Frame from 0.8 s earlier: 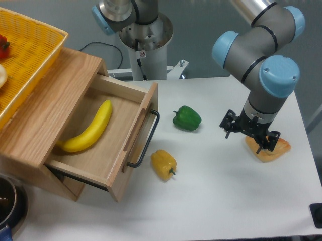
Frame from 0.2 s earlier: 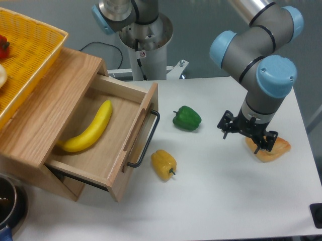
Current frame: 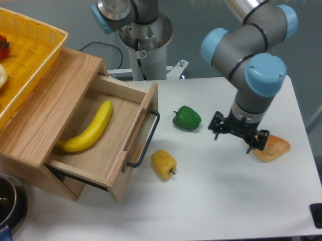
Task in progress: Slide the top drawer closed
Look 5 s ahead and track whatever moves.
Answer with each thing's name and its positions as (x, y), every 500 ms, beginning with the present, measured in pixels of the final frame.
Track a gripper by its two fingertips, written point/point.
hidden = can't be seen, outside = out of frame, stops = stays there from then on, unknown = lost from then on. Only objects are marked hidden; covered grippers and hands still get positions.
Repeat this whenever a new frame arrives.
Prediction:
wooden top drawer with black handle: (105, 136) (105, 136) (105, 136) (105, 136) (102, 134) (90, 130) (74, 125) (58, 120) (47, 116) stops
yellow banana: (89, 131) (89, 131) (89, 131) (89, 131) (86, 129) (76, 126) hidden hidden hidden hidden hidden
gripper: (248, 150)/(219, 138) (223, 142)/(195, 134) (187, 138)/(183, 137) (167, 136)/(167, 136) (156, 134)/(156, 134) (142, 132)/(142, 132) (121, 128)/(121, 128) (102, 127)/(102, 127) (91, 126)/(91, 126) (117, 137)/(108, 133) (196, 152)/(164, 142)

